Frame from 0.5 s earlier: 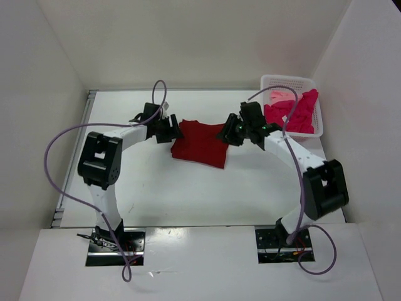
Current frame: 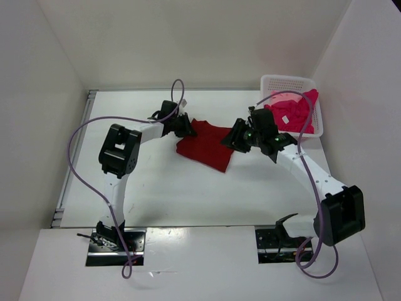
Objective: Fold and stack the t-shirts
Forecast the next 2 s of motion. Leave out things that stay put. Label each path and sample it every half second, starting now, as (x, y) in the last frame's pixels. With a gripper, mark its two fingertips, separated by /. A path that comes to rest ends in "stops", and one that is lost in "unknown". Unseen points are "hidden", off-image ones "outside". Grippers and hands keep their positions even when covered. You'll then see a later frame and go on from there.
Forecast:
folded dark red t-shirt: (207, 144) (149, 124) (121, 115) stops
robot's left gripper: (195, 135)/(195, 135) (142, 108)/(142, 108) (100, 122)/(109, 108) (85, 121)/(96, 105) (97, 145)/(111, 131)
robot's right gripper: (221, 142)/(227, 145) (225, 150)/(230, 153) (225, 157)/(231, 160) (223, 157)/(238, 164) (224, 159)/(238, 165)

